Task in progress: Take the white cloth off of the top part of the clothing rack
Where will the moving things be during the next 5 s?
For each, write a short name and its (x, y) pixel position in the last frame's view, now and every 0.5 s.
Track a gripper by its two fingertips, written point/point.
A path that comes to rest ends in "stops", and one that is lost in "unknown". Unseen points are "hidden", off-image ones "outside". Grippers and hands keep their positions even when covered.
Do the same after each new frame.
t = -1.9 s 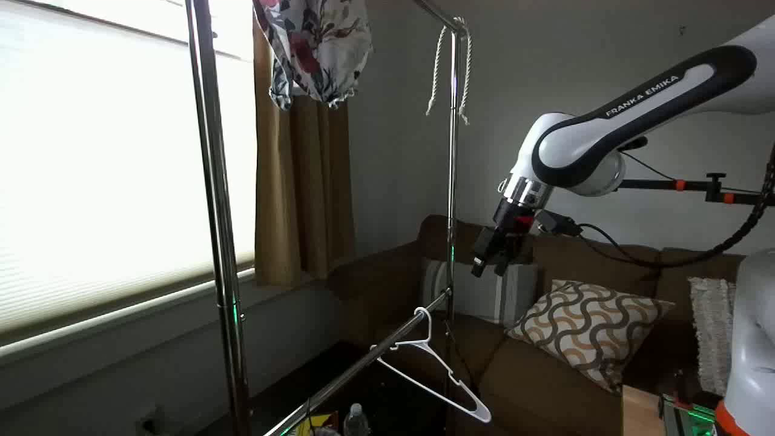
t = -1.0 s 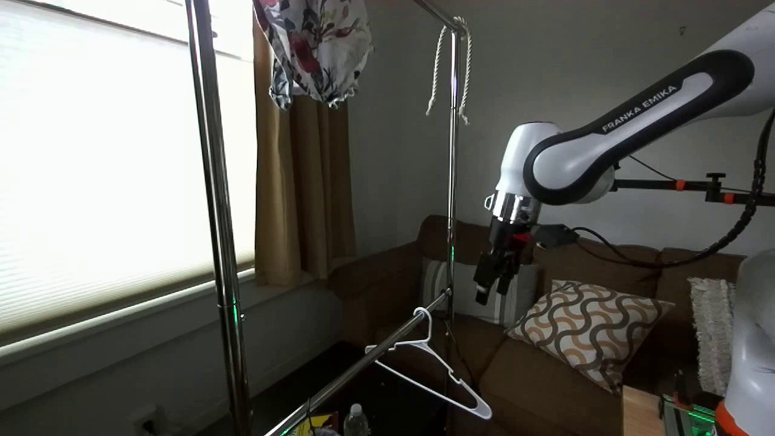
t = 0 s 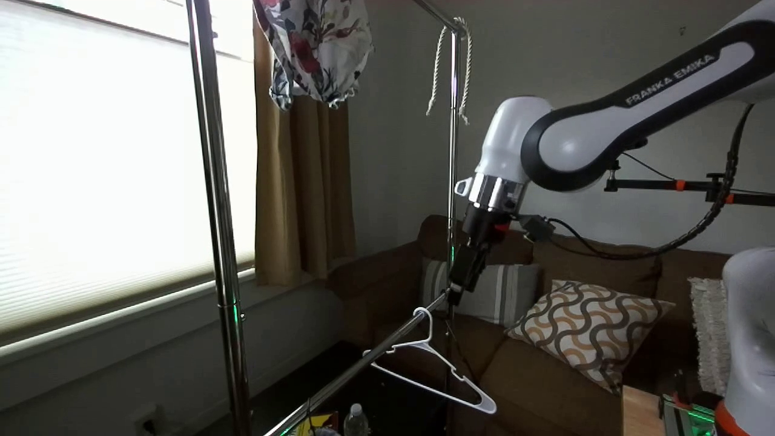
gripper: (468, 292)/(455, 305) (429, 189)/(413, 177) (418, 177)/(398, 156) (374, 118)/(355, 66) (355, 96)/(338, 35) (346, 72)/outside (344, 93)/(338, 32) (341, 104)/(335, 50) (330, 69)/(327, 35) (321, 77)/(319, 59) (318, 86)/(318, 82)

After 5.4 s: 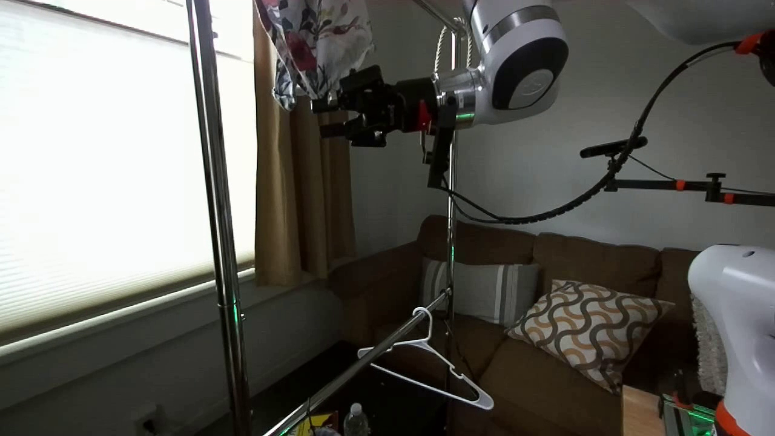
white floral cloth: (314, 45) (314, 45) (314, 46) (314, 46) (315, 46) (316, 46) (315, 46) (315, 50) (319, 72) (324, 94) (327, 143)
gripper: (320, 130)/(313, 108) (337, 126)/(333, 79) (340, 85)/(355, 24) (336, 93)/(350, 30) (333, 94)/(342, 36) (332, 93)/(336, 40) (327, 79)/(330, 33) (322, 66)/(323, 51) (323, 61)/(323, 60) (332, 151)/(332, 150) (378, 245)/(377, 245)

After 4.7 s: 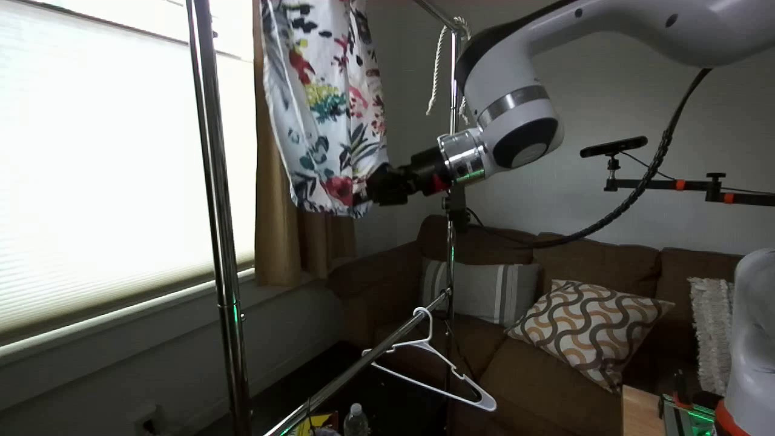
white floral cloth: (326, 104) (328, 176) (331, 249) (342, 303) (369, 321) (396, 339) (407, 343) (428, 322) (455, 325) (450, 339) (403, 351)
gripper: (350, 203)/(349, 202) (393, 267)/(393, 267) (356, 195)/(356, 194) (372, 203)/(372, 202) (427, 249)/(426, 248) (468, 268)/(467, 268) (467, 265)/(466, 265) (505, 255)/(504, 255) (539, 287)/(538, 287) (552, 316)/(544, 318) (548, 313)/(521, 318)

